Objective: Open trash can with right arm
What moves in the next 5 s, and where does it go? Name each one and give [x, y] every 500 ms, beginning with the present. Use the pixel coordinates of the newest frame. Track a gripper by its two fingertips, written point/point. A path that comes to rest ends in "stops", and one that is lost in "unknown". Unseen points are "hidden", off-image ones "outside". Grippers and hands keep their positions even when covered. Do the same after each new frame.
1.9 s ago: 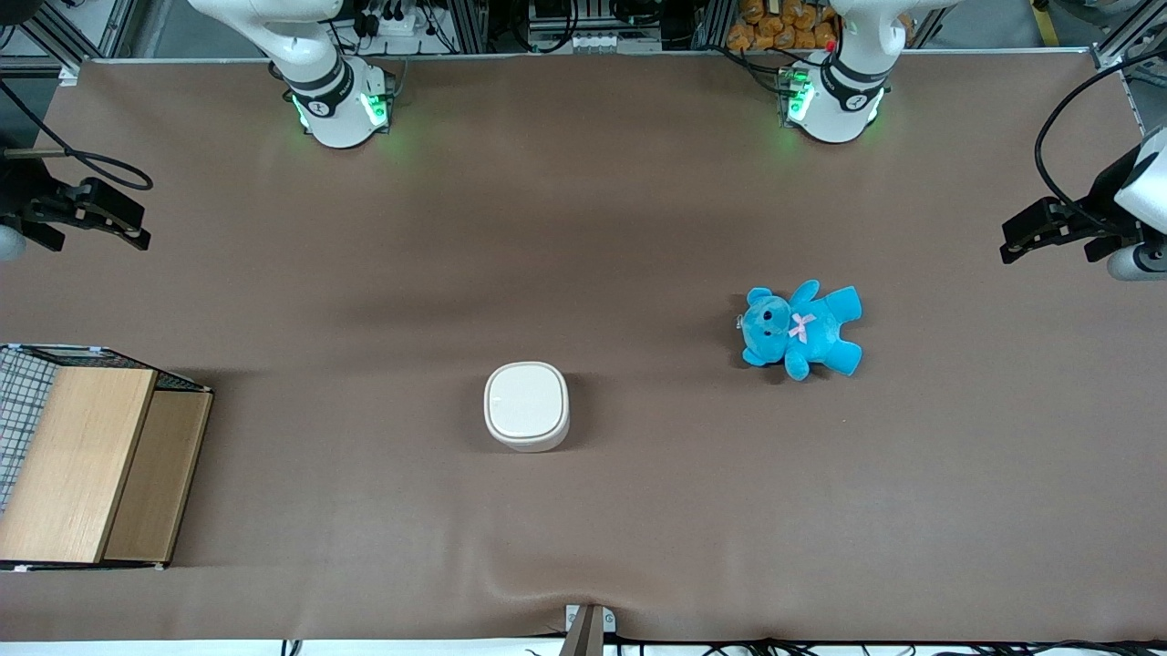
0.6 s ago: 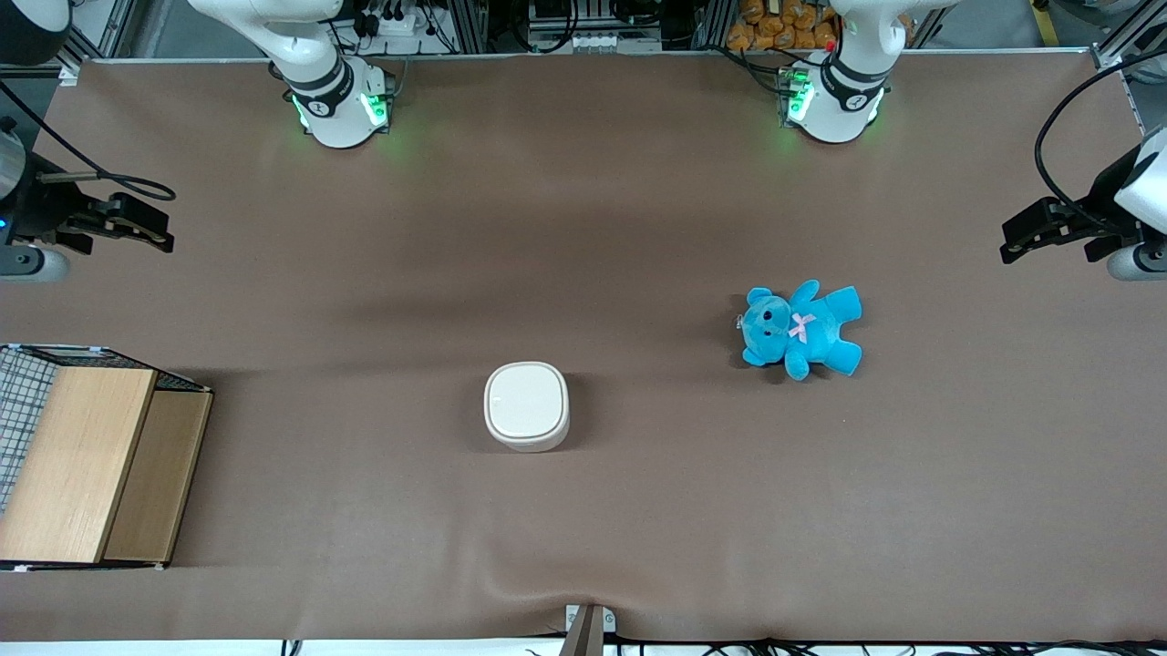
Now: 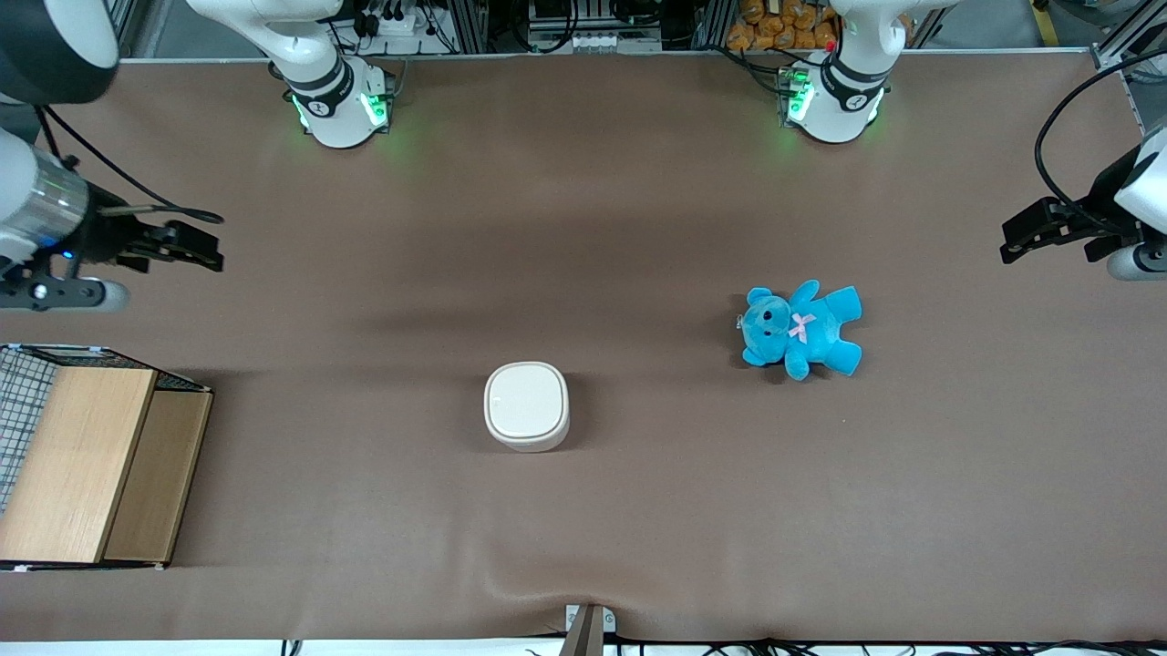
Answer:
gripper: [153, 267]/[221, 266] [236, 305]/[298, 305] [335, 324]/[392, 330] [393, 352]/[437, 358] [442, 371]/[464, 375] [476, 379]/[478, 379] [493, 395]/[493, 395] [493, 399]/[494, 399] [496, 401]/[497, 402] stops

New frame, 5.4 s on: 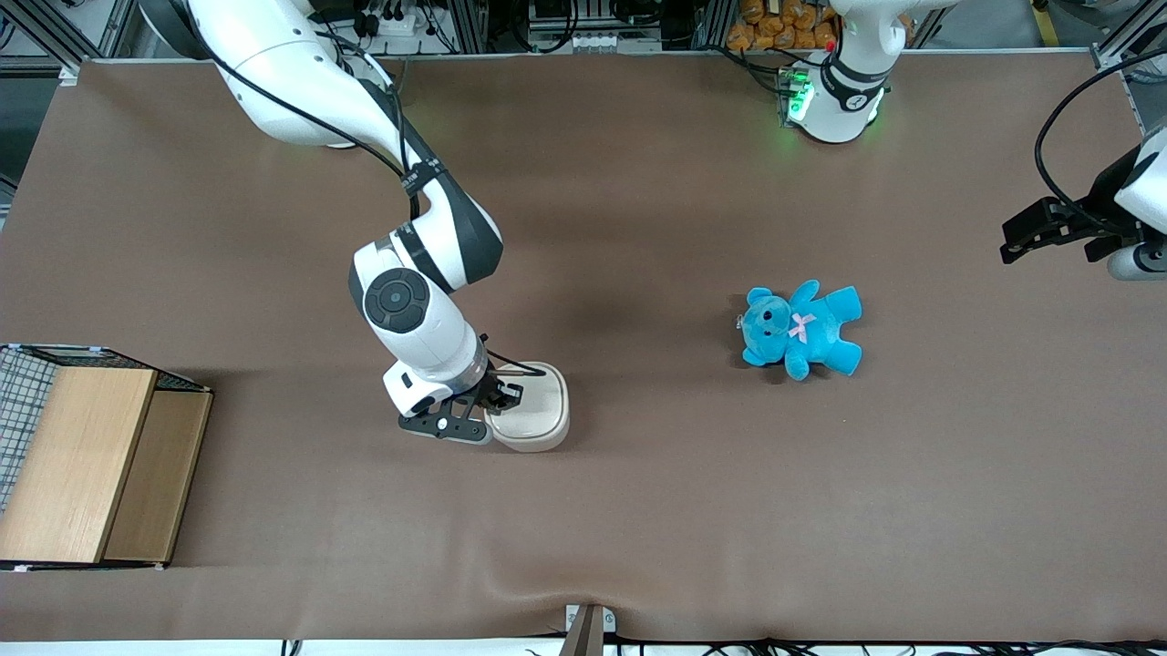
gripper: [497, 410]/[497, 410] [496, 408]/[497, 409] [502, 398]/[503, 398] [535, 375]/[536, 375] [547, 340]/[556, 343] [477, 325]/[526, 340] [317, 336]/[372, 353] [203, 330]/[263, 348] [132, 307]/[195, 321] [121, 251]/[185, 263] [105, 242]/[172, 253]

